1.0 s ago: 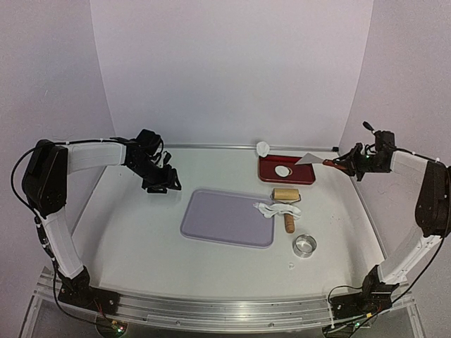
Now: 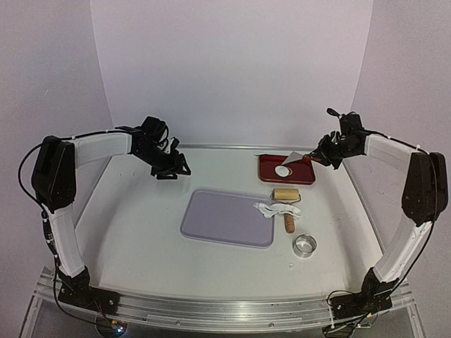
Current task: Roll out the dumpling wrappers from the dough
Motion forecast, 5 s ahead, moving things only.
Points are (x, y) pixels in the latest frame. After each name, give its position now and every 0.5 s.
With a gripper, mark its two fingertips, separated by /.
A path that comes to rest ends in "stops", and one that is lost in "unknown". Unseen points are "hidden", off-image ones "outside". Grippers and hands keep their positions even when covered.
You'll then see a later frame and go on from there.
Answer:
metal scraper with red-brown handle: (300, 158) (298, 137) (291, 140) (290, 149) (289, 153) (288, 155) (290, 152) (292, 149) (291, 149) (289, 152) (287, 154)
red tray: (286, 170) (286, 170) (287, 171) (287, 171) (287, 174) (288, 177) stops
white dough disc: (283, 171) (283, 171) (283, 172) (283, 173) (283, 176) (284, 179) stops
left gripper: (177, 178)/(190, 174) (189, 173)/(201, 166) (189, 176)/(201, 168) (184, 179)/(196, 171) (186, 178)/(199, 170) (190, 176)/(203, 169) (194, 175)/(206, 168) (198, 173)/(210, 167) (202, 173)/(214, 166) (203, 177)/(214, 170) (201, 178)/(212, 170)
right gripper: (310, 154)/(315, 160) (308, 133)/(312, 140) (300, 137)/(304, 143) (297, 144)/(302, 150) (298, 148)/(303, 154) (298, 150)/(302, 156) (300, 148)/(304, 154) (303, 146)/(306, 152) (301, 149)/(303, 154) (297, 155)/(298, 161) (295, 158)/(296, 164)

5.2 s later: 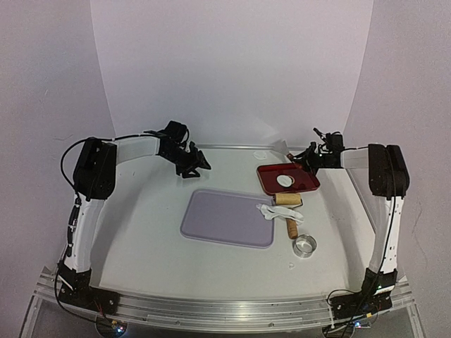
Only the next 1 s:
metal scraper with red-brown handle: (286, 153) (271, 158) (266, 167)
round white dough wrapper: (260, 155) (254, 158) (250, 162)
right gripper: (294, 157)/(295, 163) (281, 163)/(283, 169) (277, 172)/(279, 177)

